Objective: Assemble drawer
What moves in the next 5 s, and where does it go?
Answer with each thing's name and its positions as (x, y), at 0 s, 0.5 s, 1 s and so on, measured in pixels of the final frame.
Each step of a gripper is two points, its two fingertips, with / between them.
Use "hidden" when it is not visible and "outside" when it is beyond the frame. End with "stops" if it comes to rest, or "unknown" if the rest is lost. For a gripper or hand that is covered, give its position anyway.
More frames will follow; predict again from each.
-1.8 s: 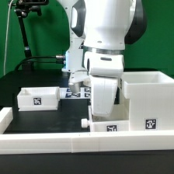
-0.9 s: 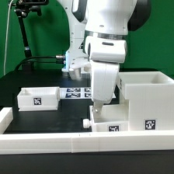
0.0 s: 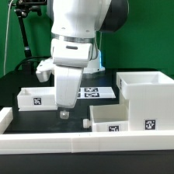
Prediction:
large white drawer with knob: (111, 123) (111, 123) (111, 123) (113, 123) (122, 122) (132, 122) (137, 121) (139, 121) stops
gripper: (65, 116)/(66, 104) (59, 122)/(56, 109) (52, 122)/(49, 110) (68, 123)/(63, 111) (89, 124)/(86, 111) (104, 123)/(101, 109) (103, 122)/(100, 108) (108, 122)/(104, 108) (89, 113)/(88, 101) (70, 98)/(72, 88) (68, 99)/(71, 88)

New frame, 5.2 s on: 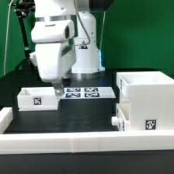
small white drawer with knob: (38, 99) (38, 99) (38, 99) (38, 99) (38, 99) (38, 99) (39, 99) (40, 98) (40, 98) (43, 98) (43, 98)
gripper: (60, 95)/(66, 87) (51, 93)/(69, 86) (48, 93)/(72, 88) (45, 92)/(70, 90) (44, 91)/(69, 89) (51, 93)/(74, 91) (51, 98)/(73, 96) (47, 99)/(69, 96) (52, 99)/(65, 97) (58, 98)/(59, 98) (58, 98)/(59, 98)

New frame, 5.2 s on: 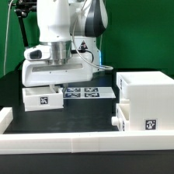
small white drawer with knob: (43, 98) (48, 92) (55, 92) (63, 96) (68, 96) (74, 96) (75, 97) (75, 99) (79, 101) (85, 102) (91, 103)
gripper: (58, 98)/(59, 98) (65, 89)/(67, 89) (66, 89)/(67, 89) (68, 92)/(69, 91) (67, 92)/(67, 92) (64, 93)/(64, 92) (63, 95)/(63, 94) (61, 96)/(61, 96) (64, 97)/(64, 96) (81, 97)/(81, 96) (81, 98)/(81, 97)

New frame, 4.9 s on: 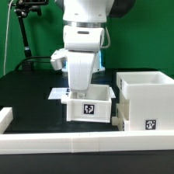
small white drawer with knob: (89, 103) (99, 103) (103, 103) (106, 104) (108, 104) (111, 104) stops
gripper: (81, 98)/(81, 97) (89, 99)/(89, 98) (91, 100)/(91, 99) (93, 100)/(93, 100) (94, 100)/(94, 100) (99, 101)/(98, 100) (99, 100)/(97, 95) (91, 85)/(88, 77) (73, 87)/(68, 77) (61, 95)/(58, 84) (71, 106)/(69, 93)

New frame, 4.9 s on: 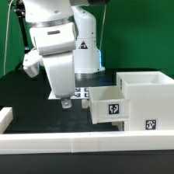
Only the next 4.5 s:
small white drawer with knob: (111, 105) (113, 103) (117, 102) (116, 103) (116, 103) (120, 103) (127, 103) (137, 103) (141, 103) (141, 103)
gripper: (67, 105)/(64, 92) (88, 108)/(86, 94) (88, 107)/(89, 93) (73, 102)/(74, 88) (74, 103)/(75, 89) (84, 103)/(82, 90) (93, 102)/(93, 89) (105, 103)/(103, 90) (104, 102)/(103, 89) (92, 91)/(95, 79)

